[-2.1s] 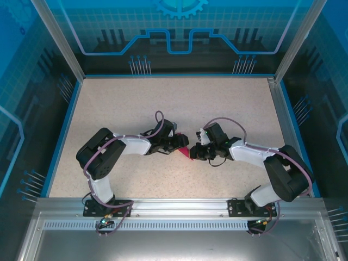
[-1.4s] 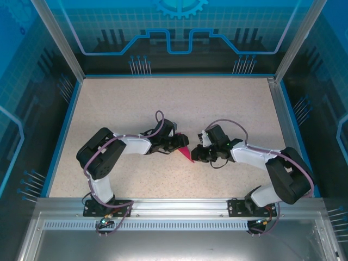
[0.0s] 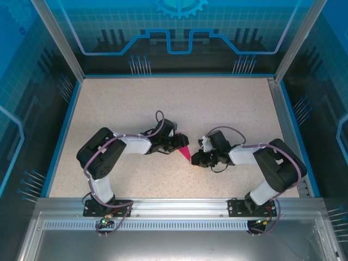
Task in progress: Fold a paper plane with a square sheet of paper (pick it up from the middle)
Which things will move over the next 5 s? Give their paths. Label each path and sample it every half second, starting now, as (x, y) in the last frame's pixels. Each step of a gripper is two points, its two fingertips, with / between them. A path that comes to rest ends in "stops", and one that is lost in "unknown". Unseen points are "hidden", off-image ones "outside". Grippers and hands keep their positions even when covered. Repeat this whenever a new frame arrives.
robot's left gripper: (180, 147)/(188, 144) (181, 146)/(188, 143) (181, 146)/(188, 143) (181, 146)/(188, 143) (181, 147)/(188, 144) (181, 147)/(188, 144) (181, 147)/(188, 144) (181, 147)/(188, 144) (181, 144)/(189, 141) (180, 146)/(188, 144) (173, 140)/(181, 137)
robot's right gripper: (191, 163)/(192, 163) (194, 164)/(195, 165) (184, 154)/(185, 154) (186, 155)/(187, 156) stops

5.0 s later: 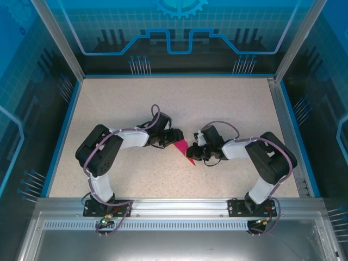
robot's left gripper: (174, 141)/(182, 138) (168, 138)/(176, 134) (167, 131)/(175, 127) (179, 139)/(185, 137) (178, 141)/(184, 139) stops
robot's right gripper: (186, 156)/(187, 156) (186, 156)/(187, 156) (186, 156)/(187, 156) (186, 156)/(186, 156) (182, 154)/(183, 155) (182, 154)/(183, 154) (184, 156)/(186, 156) (188, 159)/(189, 159) (189, 161)/(190, 162) (193, 163)/(195, 164) (189, 160)/(191, 160)

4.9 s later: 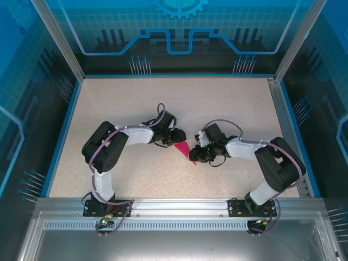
robot's left gripper: (178, 141)/(184, 139) (178, 141)/(184, 139) (178, 141)/(184, 139) (178, 141)/(184, 139) (178, 141)/(184, 139) (177, 141)/(185, 138) (175, 142)/(185, 139) (169, 143)/(181, 139) (173, 144)/(187, 141) (173, 148)/(187, 143) (175, 147)/(186, 144)
robot's right gripper: (189, 159)/(191, 159) (190, 162)/(192, 162) (190, 161)/(192, 162) (190, 161)/(193, 162) (197, 159)/(199, 160) (202, 153)/(205, 154) (201, 151)/(205, 153) (201, 151)/(205, 153) (199, 146)/(204, 147) stops

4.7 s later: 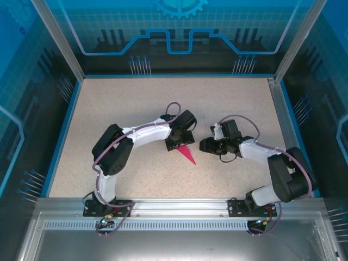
pink paper plane: (181, 146) (181, 147) (181, 148) (180, 149) (180, 150) (180, 150) (180, 149) (181, 148) (183, 145) (185, 142) (186, 140)
robot's left gripper: (174, 147)/(188, 143) (174, 149)/(182, 146) (171, 150)/(175, 149) (169, 153)/(172, 152) (169, 153)/(172, 152) (169, 153)/(171, 152) (169, 153)/(171, 152) (166, 153)/(170, 152) (161, 148)/(168, 145) (150, 150)/(157, 147) (151, 149)/(158, 146)
robot's right gripper: (199, 147)/(205, 149) (198, 149)/(204, 150) (191, 149)/(197, 150) (185, 149)/(191, 150) (182, 153)/(188, 153) (180, 153)/(186, 152) (180, 155)/(184, 153) (184, 154)/(185, 153) (190, 146)/(190, 146) stops

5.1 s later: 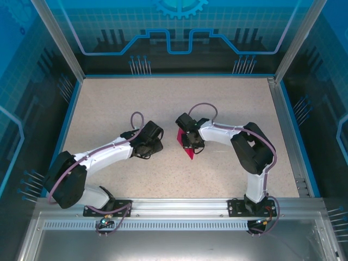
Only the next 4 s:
robot's left gripper: (151, 149)/(158, 146) (151, 150)/(158, 146) (150, 150)/(158, 146) (150, 149)/(158, 146) (132, 144)/(150, 137) (110, 140)/(128, 131) (101, 129)/(120, 122) (108, 124)/(126, 122) (108, 123)/(126, 121)
robot's right gripper: (188, 146)/(191, 146) (187, 146)/(191, 146) (186, 144)/(193, 144) (190, 132)/(201, 132) (233, 122)/(248, 125) (234, 124)/(248, 124) (225, 123)/(243, 120) stops

